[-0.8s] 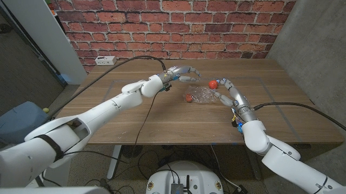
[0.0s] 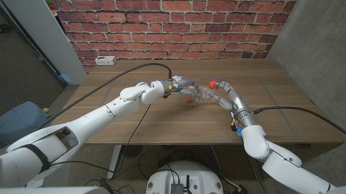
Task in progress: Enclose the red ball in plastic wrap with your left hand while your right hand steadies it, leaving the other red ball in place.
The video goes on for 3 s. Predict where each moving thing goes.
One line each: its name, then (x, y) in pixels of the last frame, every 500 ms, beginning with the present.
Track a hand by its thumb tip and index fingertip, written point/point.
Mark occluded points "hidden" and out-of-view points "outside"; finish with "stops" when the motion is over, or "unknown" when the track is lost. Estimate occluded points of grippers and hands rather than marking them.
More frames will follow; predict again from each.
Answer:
left robot hand: (192, 93)/(198, 91) (194, 101)/(198, 96) (194, 105)/(198, 100) (194, 105)/(198, 100) (194, 102)/(199, 95) (197, 92)/(203, 84) (197, 86)/(201, 75)

